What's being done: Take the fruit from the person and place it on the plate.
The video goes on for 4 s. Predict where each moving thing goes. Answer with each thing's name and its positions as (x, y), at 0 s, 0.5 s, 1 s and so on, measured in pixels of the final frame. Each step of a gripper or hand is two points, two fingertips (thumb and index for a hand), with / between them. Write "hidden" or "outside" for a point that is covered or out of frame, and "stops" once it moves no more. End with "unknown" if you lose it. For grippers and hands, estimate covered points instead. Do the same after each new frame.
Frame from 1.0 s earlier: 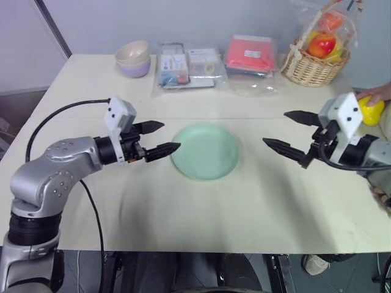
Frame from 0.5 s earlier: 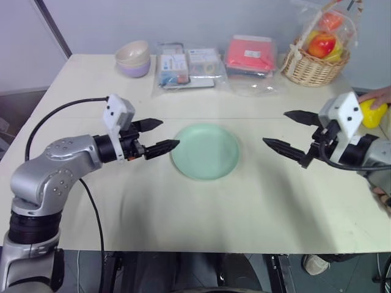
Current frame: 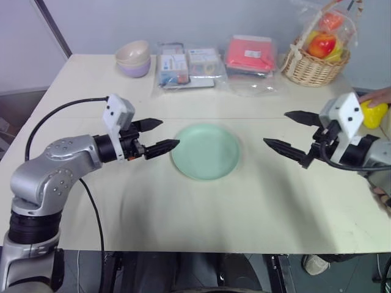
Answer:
yellow pear: (373, 114) (296, 40) (202, 11) (192, 12) (192, 11) (188, 6) (193, 45) (200, 93) (204, 136)
left gripper: (163, 122)/(180, 141) (164, 119)/(180, 139) (166, 107)/(185, 123) (169, 42)/(194, 40) (178, 21)/(204, 24) (181, 17)/(200, 20) (186, 53)/(201, 59) (192, 97)/(204, 107) (196, 137)/(204, 150)
right gripper: (284, 114)/(263, 139) (287, 115)/(265, 140) (288, 109)/(265, 134) (283, 107)/(260, 132) (284, 106)/(260, 131) (285, 107)/(261, 131) (283, 114)/(259, 137) (280, 123)/(256, 145) (279, 130)/(254, 151)
human hand: (369, 106)/(357, 101) (307, 49)/(278, 31) (213, 26)/(194, 3) (211, 12)/(183, 2) (213, 5)/(179, 1) outside outside outside (364, 123)/(351, 117)

